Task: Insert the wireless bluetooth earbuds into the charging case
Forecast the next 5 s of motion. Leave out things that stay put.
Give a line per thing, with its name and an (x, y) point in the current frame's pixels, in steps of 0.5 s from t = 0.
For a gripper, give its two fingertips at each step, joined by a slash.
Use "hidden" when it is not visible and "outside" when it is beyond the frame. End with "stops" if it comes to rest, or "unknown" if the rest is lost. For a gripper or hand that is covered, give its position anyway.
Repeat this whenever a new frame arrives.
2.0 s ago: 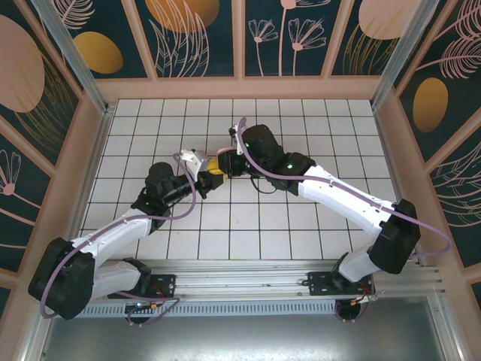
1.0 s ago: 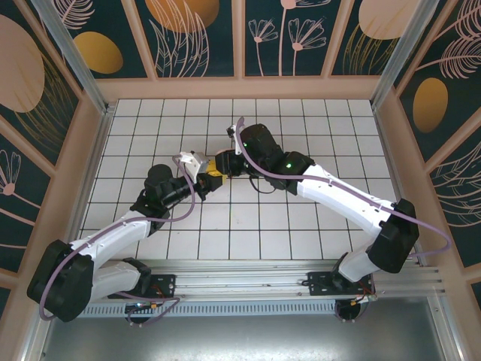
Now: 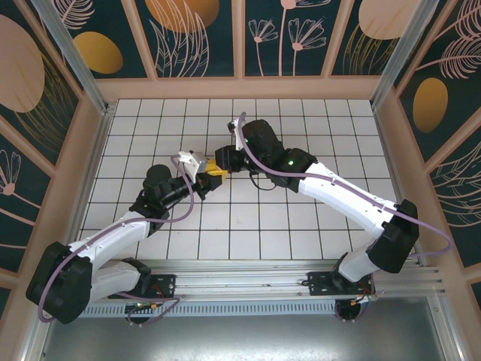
pink charging case: hidden (226, 159) (227, 158) (227, 159) (227, 160) (228, 160) (228, 157) (254, 153) (293, 160) (301, 178) (301, 182)
robot's left gripper: (221, 165)/(225, 170) (221, 164)/(225, 169) (223, 163)/(226, 169) (222, 163)/(226, 168) (221, 162)/(225, 168) (222, 162)/(226, 167) (224, 159)/(227, 164) (218, 152)/(230, 168) (212, 158)/(225, 173) (210, 160)/(224, 174) (214, 164)/(227, 177)
robot's right gripper: (217, 155)/(223, 154) (247, 125)/(254, 125) (233, 128)/(237, 128) (226, 143)/(228, 143) (251, 147)/(258, 149) (241, 148)/(248, 152) (230, 152)/(233, 155) (247, 142)/(249, 145) (305, 159)/(307, 162) (303, 175)/(305, 178) (303, 175)/(307, 180)

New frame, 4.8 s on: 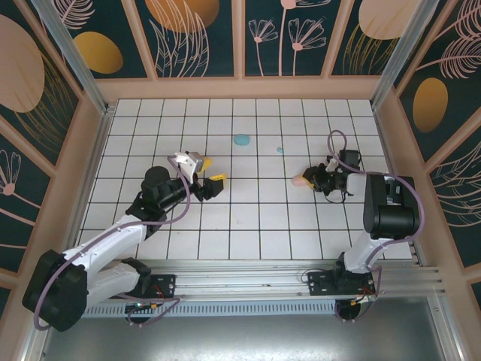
blue charging case: (241, 140) (241, 140) (241, 140) (241, 140) (241, 140) (241, 141) (239, 148) (232, 160) (225, 172) (225, 174) hidden
robot's left gripper: (212, 162)/(225, 175) (215, 161)/(228, 173) (206, 155)/(222, 167) (219, 135)/(236, 143) (215, 139)/(230, 142) (211, 149)/(226, 152) (207, 156)/(222, 158) (202, 156)/(217, 157) (207, 162)/(221, 156) (212, 173)/(227, 166) (216, 174)/(229, 168)
robot's right gripper: (303, 176)/(305, 180) (305, 175)/(312, 183) (302, 153)/(312, 161) (266, 129)/(278, 132) (246, 111)/(259, 110) (229, 133)/(239, 132) (231, 151)/(241, 149) (222, 166)/(232, 166) (243, 166)/(253, 169) (267, 172)/(276, 176) (270, 171)/(279, 175)

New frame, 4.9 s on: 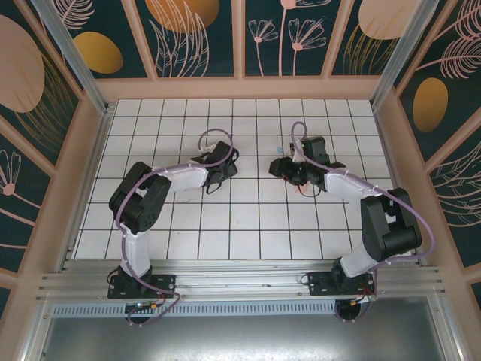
blue charging case: hidden hidden hidden hidden hidden hidden hidden hidden hidden (243, 182) (258, 172)
robot's left gripper: (216, 174)/(229, 168) (219, 172)/(227, 169) (227, 167)/(235, 167) (239, 176)/(246, 179) (225, 174)/(241, 180) (230, 178)/(244, 176) (228, 179)/(244, 176) (229, 180)/(244, 177) (230, 182)/(242, 183) (239, 186)/(247, 190) (259, 168)/(265, 174)
robot's right gripper: (270, 170)/(278, 174) (272, 171)/(281, 175) (276, 165)/(284, 170) (276, 168)/(283, 173) (277, 169)/(285, 175) (280, 166)/(288, 171) (282, 170)/(290, 175) (282, 170)/(290, 175) (283, 172)/(291, 176) (282, 171)/(290, 176) (264, 169)/(273, 173)

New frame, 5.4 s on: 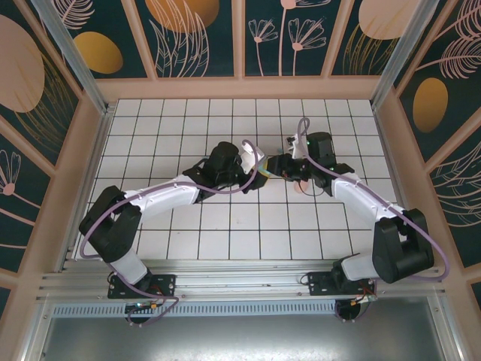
blue charging case: (265, 168) (263, 163) (255, 150) (252, 145) (251, 146) (250, 147) (250, 147) (247, 148) (247, 153) stops
robot's left gripper: (262, 169)/(267, 176) (235, 139)/(257, 158) (228, 143)/(246, 161) (247, 146)/(255, 160) (248, 143)/(256, 158) (248, 143)/(254, 155) (248, 146)/(253, 154) (244, 147)/(249, 155) (246, 155)/(249, 163) stops
robot's right gripper: (264, 167)/(269, 169) (267, 160)/(269, 163) (258, 147)/(260, 150) (257, 141)/(258, 145) (256, 143)/(257, 147) (254, 144)/(255, 148) (254, 144)/(254, 148) (272, 136)/(275, 143) (259, 139)/(269, 133) (250, 154)/(259, 144) (256, 157)/(265, 146)

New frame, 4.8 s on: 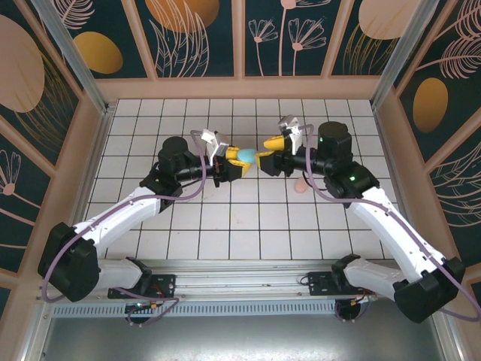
robot's right gripper: (255, 156)/(264, 145) (254, 161)/(263, 151) (252, 156)/(261, 148) (259, 142)/(269, 136) (256, 160)/(265, 148) (255, 161)/(261, 150) (258, 141)/(264, 134) (259, 141)/(265, 135) (262, 142)/(270, 138) (255, 160)/(263, 151) (252, 156)/(260, 149)

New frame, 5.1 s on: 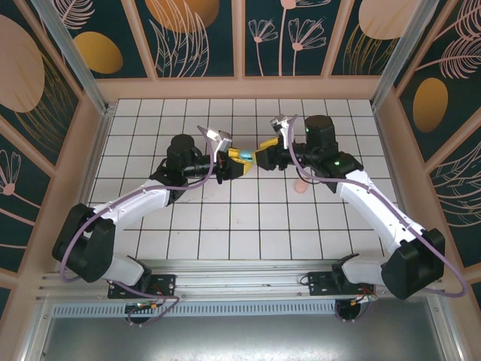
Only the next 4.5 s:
blue earbud: hidden hidden hidden hidden (280, 150) (280, 150) hidden hidden hidden (274, 168)
robot's right gripper: (253, 154)/(261, 147) (262, 148)/(272, 141) (263, 147)/(273, 141) (275, 138)/(287, 135) (284, 136)/(294, 137) (279, 140)/(284, 140) (271, 148)/(277, 147) (268, 157)/(272, 156) (268, 170)/(272, 169) (278, 158)/(283, 159)

